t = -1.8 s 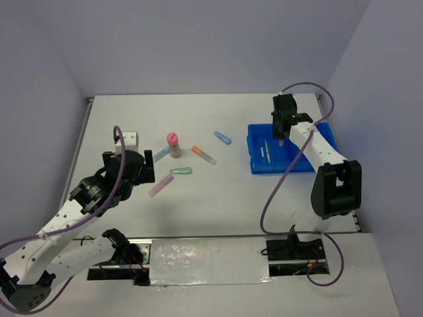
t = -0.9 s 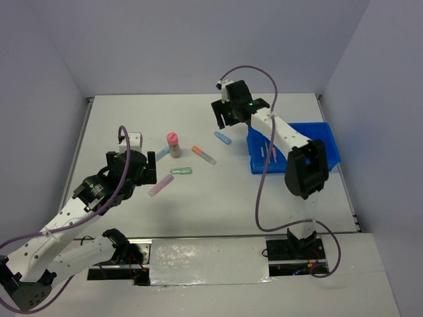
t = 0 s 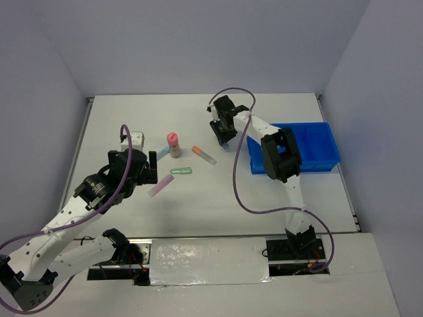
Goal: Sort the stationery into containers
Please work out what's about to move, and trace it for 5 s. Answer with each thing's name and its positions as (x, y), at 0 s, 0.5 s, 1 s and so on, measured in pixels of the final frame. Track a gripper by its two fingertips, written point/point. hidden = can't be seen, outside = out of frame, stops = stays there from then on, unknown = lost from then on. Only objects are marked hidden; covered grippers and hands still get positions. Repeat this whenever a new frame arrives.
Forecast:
small blue correction tape: (223, 141) (254, 140) (278, 141) (280, 147) hidden (280, 147) (280, 147) hidden (280, 147) (280, 147) hidden
small green correction tape: (181, 171) (181, 171) (181, 171) (181, 171) (181, 171) hidden (187, 176) hidden (281, 145) (280, 150) hidden
robot's left gripper: (127, 169)/(153, 169) (128, 168)/(153, 168) (129, 168)/(155, 168) (129, 167)/(154, 168) (112, 168)/(138, 165) (114, 168)/(139, 165) (116, 168)/(142, 165) (116, 167)/(142, 163) (118, 167)/(144, 164) (121, 167)/(147, 165) (157, 160)/(179, 158)
robot's right gripper: (220, 144)/(224, 142) (238, 117)/(243, 116) (274, 139)/(280, 139) (266, 141)/(283, 139) (177, 172)/(185, 159) (180, 179)/(184, 167) (186, 179)/(188, 174) (224, 148)/(228, 144) (277, 141)/(282, 140) (272, 143)/(286, 143) (229, 148)/(245, 139)

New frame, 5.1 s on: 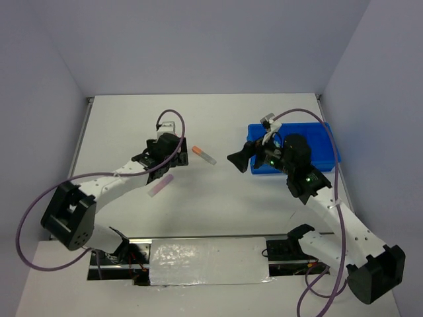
pink-capped bottle: hidden hidden (178, 147) (190, 149) (200, 162) (206, 170) hidden hidden (301, 147) stops
robot's left gripper: (161, 156)/(183, 155) (163, 146)/(182, 145) (170, 140)/(181, 139) (186, 142)/(196, 141) (201, 160)/(208, 159) (196, 150)/(212, 146) (144, 145)/(165, 140) (132, 166)/(156, 165) (129, 169)/(153, 168) (104, 166)/(128, 158) (111, 165)/(135, 159)
robot's right gripper: (228, 155)/(243, 146) (229, 162)/(242, 150) (227, 163)/(241, 151) (219, 167)/(232, 155) (204, 173)/(216, 160) (204, 168)/(211, 162) (277, 141)/(288, 141) (298, 133)/(310, 132) (291, 139)/(312, 137) (223, 133)/(244, 126) (202, 155)/(213, 147)

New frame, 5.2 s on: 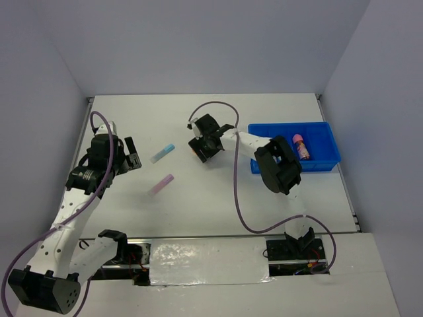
orange-capped highlighter: (204, 155) (203, 157) hidden hidden hidden (314, 149) stops
pink-purple highlighter: (161, 186) (161, 186) (161, 186) (161, 186) (161, 186) (161, 186) hidden hidden (161, 186) hidden (171, 187)
robot's left gripper: (112, 165)/(136, 159) (114, 164)/(138, 158) (118, 164)/(142, 159) (124, 164)/(147, 160) (126, 164)/(150, 161) (113, 165)/(137, 160) (80, 174)/(103, 159) (77, 175)/(100, 159) (78, 175)/(101, 159) stops
robot's right gripper: (202, 160)/(212, 152) (206, 162)/(209, 159) (273, 122)/(278, 120) (318, 136)/(322, 134) (308, 141)/(327, 134) (210, 116)/(232, 109) (155, 177)/(176, 181) (157, 176)/(176, 183) (163, 178)/(175, 181) (166, 179)/(175, 178) (167, 188)/(174, 185)

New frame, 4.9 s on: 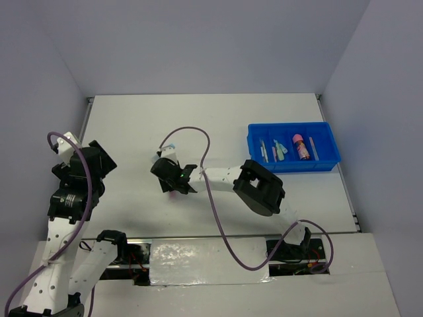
pink-purple highlighter: (171, 186) (172, 188) (229, 162) (319, 125) (327, 123) (325, 127) hidden hidden (315, 149) stops
blue-capped highlighter: (163, 153) (163, 153) (163, 153) (163, 153) (163, 153) (163, 153) (163, 153) (163, 153) (163, 153) (163, 153) (170, 157)
robot's left gripper: (80, 173)/(103, 158) (80, 173)/(103, 158) (81, 173)/(105, 158) (81, 171)/(105, 157) (86, 169)/(110, 156) (88, 169)/(112, 156) (88, 168)/(113, 156) (110, 161)/(133, 154) (146, 144)/(166, 144) (157, 152)/(172, 155) (168, 153)/(172, 154)
robot's right gripper: (166, 186)/(174, 183) (168, 189)/(172, 187) (224, 148)/(228, 146) (322, 123)/(327, 122) (327, 120)/(330, 118) (324, 128)/(327, 126) (319, 133)/(331, 129) (294, 110)/(315, 110) (228, 165)/(248, 159) (228, 193)/(244, 185) (233, 188)/(249, 182)

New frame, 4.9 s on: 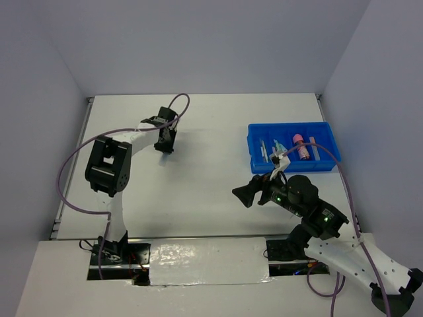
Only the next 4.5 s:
blue-capped highlighter: (165, 155) (215, 176) (233, 182) hidden hidden hidden hidden hidden (322, 149) (322, 149)
robot's left gripper: (165, 152)/(169, 153) (220, 176)/(224, 178) (236, 175)/(239, 178) (230, 172)/(243, 182) (170, 155)/(194, 159) (143, 173)/(167, 178) (142, 172)/(166, 178) (129, 149)/(156, 149) (68, 136)/(100, 126) (68, 160)/(99, 151)
robot's right gripper: (233, 189)/(248, 182) (242, 171)/(258, 175) (239, 167)/(252, 172) (237, 166)/(240, 167) (294, 119)/(299, 119) (312, 119)/(316, 118) (313, 135)/(327, 131) (302, 110)/(327, 110) (359, 156)/(391, 163) (324, 175)/(354, 178)

